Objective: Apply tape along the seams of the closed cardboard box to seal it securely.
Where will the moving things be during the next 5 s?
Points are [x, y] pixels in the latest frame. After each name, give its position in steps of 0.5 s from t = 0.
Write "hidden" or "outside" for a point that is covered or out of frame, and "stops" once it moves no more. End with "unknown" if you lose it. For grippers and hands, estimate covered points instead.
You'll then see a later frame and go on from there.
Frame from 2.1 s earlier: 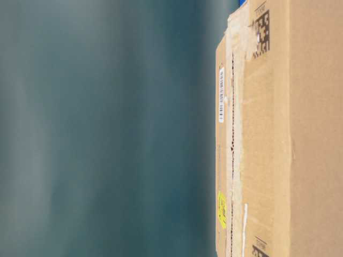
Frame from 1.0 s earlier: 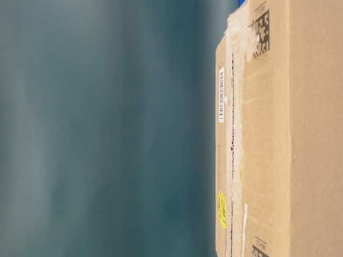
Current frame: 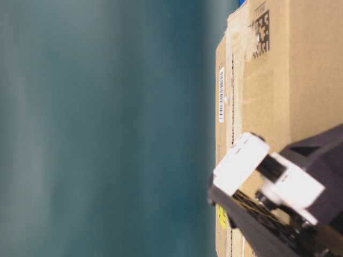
strip of brown tape: hidden hidden hidden [278, 62] [237, 86] [201, 112] [212, 125] [222, 136] [228, 143] stops
robot's left gripper: outside outside outside [184, 144] [142, 126] [157, 145] [192, 173] [208, 188] stops
robot's right gripper: outside outside outside outside outside outside outside outside [137, 26] [153, 116] [191, 140]

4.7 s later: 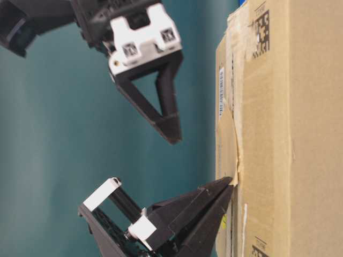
strip of brown tape: [228, 145] [229, 146] [231, 148] [231, 148] [232, 153] [232, 156] [233, 159] [233, 162] stops
robot's left gripper: [210, 189] [210, 189] [209, 189] [211, 191] [211, 190] [215, 202] [211, 206] [205, 223] [132, 191] [157, 166] [195, 159]
robot's right gripper: [167, 133] [204, 143] [218, 143] [219, 142] [220, 142] [224, 138] [225, 133] [227, 131] [188, 128] [180, 148] [213, 163]

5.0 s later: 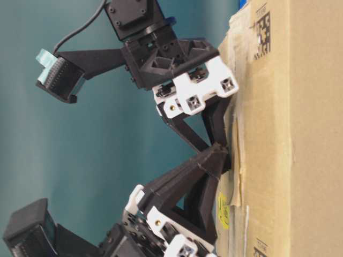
robot's left gripper: [195, 159] [221, 183] [230, 211] [171, 204] [202, 157] [220, 169] [241, 196] [236, 221] [101, 230] outside unknown
robot's right gripper: [213, 163] [221, 160] [234, 127] [201, 117] [207, 161] [225, 169] [243, 158] [245, 125] [120, 88] outside unknown

